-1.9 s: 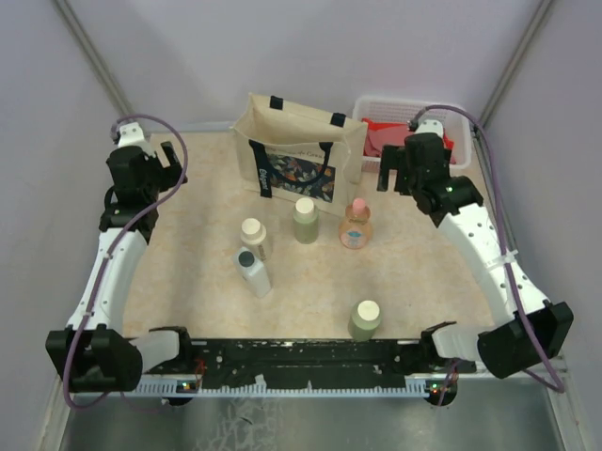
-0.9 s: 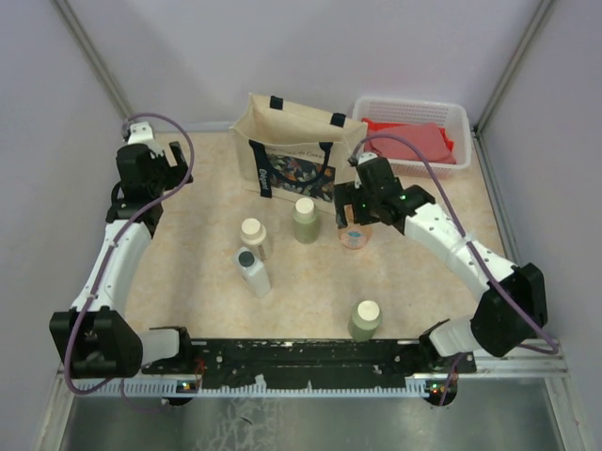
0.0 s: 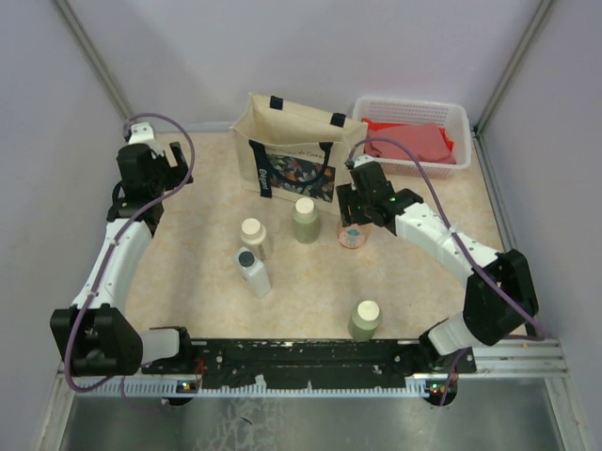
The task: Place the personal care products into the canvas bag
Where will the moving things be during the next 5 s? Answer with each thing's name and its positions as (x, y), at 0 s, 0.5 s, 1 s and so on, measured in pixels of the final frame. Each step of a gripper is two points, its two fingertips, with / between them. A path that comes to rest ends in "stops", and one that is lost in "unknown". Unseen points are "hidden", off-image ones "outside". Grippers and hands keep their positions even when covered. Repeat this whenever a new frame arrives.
orange bottle with pink cap: (354, 226) (354, 226) (354, 226) (354, 226) (363, 227) (373, 225) (378, 153) (326, 124) (309, 149) hidden hidden
canvas bag with floral print: (299, 153) (299, 153) (299, 153) (299, 153) (299, 159) (299, 165) (299, 166) (301, 167) (302, 168) stops
robot's left gripper: (151, 173)/(185, 165) (165, 153)/(198, 148) (209, 109)/(240, 113) (229, 123)/(258, 129) (247, 135)/(248, 136) (251, 145)/(252, 145) (252, 145)/(253, 145) (254, 146)/(256, 146) stops
robot's right gripper: (345, 217)/(366, 212) (345, 217)/(366, 212) (346, 217)/(366, 211) (346, 217)/(367, 211) (347, 217)/(368, 211) (363, 213)/(384, 206) (370, 137)/(397, 131) (313, 113)/(335, 103) (302, 145)/(321, 137) (316, 171)/(335, 164) (329, 170)/(348, 163)

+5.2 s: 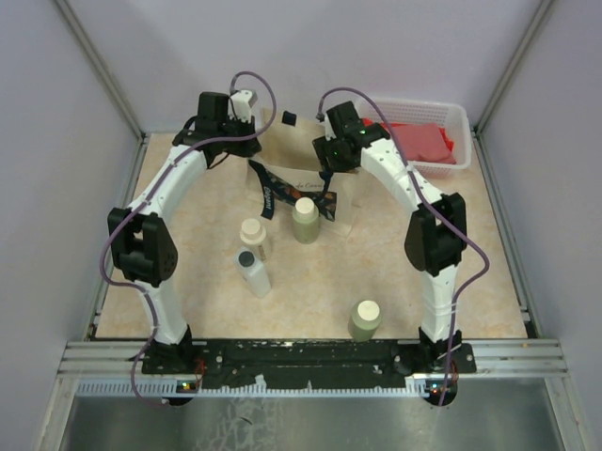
green bottle with cream cap: (365, 320) (365, 320) (365, 320) (365, 320) (365, 320) (365, 320) (365, 320) (365, 320) (347, 271) (331, 224) (316, 184)
robot's right gripper: (328, 174)/(346, 168) (325, 176)/(348, 167) (328, 140)/(362, 129) (332, 168)/(366, 156) (321, 242)/(352, 228) (341, 307)/(376, 295) (346, 320)/(380, 309) (352, 320)/(377, 311) (333, 281)/(359, 270) (326, 229)/(353, 219) (303, 183)/(331, 172)

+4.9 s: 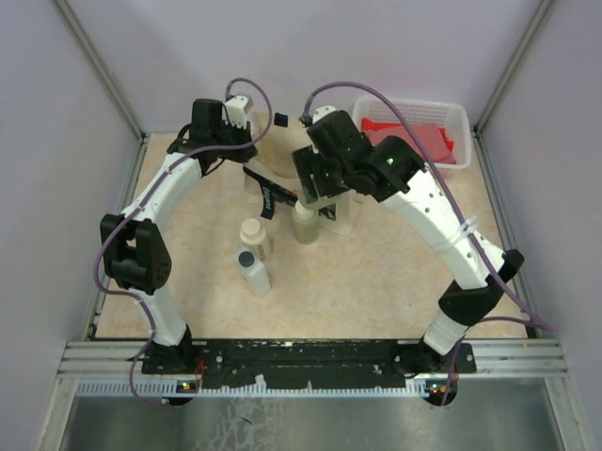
green bottle with cream cap: (319, 190) (302, 157) (310, 159) (311, 167) hidden hidden (321, 189) hidden hidden hidden hidden
robot's right gripper: (308, 190)/(335, 179) (296, 148)/(322, 139) (295, 164)/(317, 155) (299, 174)/(320, 165) (311, 188)/(331, 178) (310, 184)/(335, 171) (320, 155)/(354, 140) (313, 229)/(341, 209) (300, 237)/(326, 217) (291, 230)/(315, 209) (295, 227)/(312, 211)

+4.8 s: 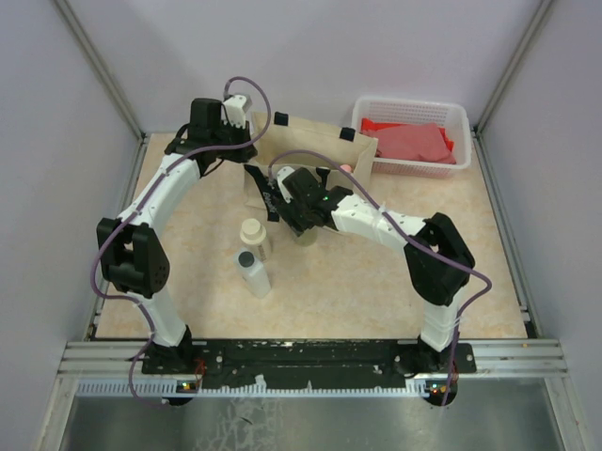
green bottle with cream cap: (303, 224) (310, 231) (317, 220) (313, 174) (296, 141) hidden hidden hidden hidden hidden hidden
robot's right gripper: (296, 226)/(311, 212) (298, 230)/(315, 215) (313, 226)/(332, 211) (314, 157)/(338, 145) (286, 144)/(307, 134) (277, 161)/(296, 150) (283, 174)/(301, 162) (294, 179)/(313, 169) (302, 181)/(321, 172) (300, 186)/(321, 176) (302, 173)/(329, 162)

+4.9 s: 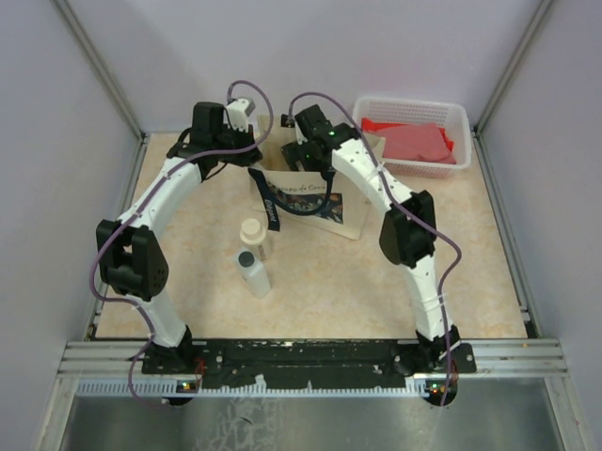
white bottle with dark cap: (253, 272) (253, 272) (253, 272) (253, 272) (252, 272) (263, 275) (303, 239) (306, 179) (292, 151) (283, 158) hidden
robot's right gripper: (299, 180)/(325, 168) (317, 166)/(349, 148) (261, 248)/(282, 218) (231, 272)/(249, 239) (240, 281)/(253, 256) (244, 274)/(253, 260) (305, 248)/(318, 236) (320, 148)/(340, 142) (278, 150)/(293, 146) (274, 153)/(288, 149) (276, 168)/(290, 163)

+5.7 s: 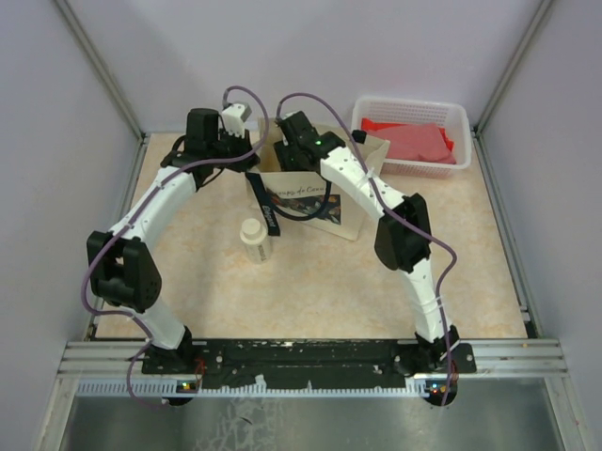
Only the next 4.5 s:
cream bottle: (255, 240) (255, 240) (255, 240) (255, 240) (255, 240) (255, 240) (255, 240) (257, 241) (281, 243) (303, 188)
robot's right gripper: (290, 175)/(303, 171) (289, 163)/(319, 154) (308, 152)/(344, 135) (263, 236)/(288, 209) (247, 249)/(266, 221) (235, 247)/(252, 219) (240, 250)/(256, 222) (242, 245)/(255, 226) (275, 245)/(292, 227) (312, 180)/(336, 167)

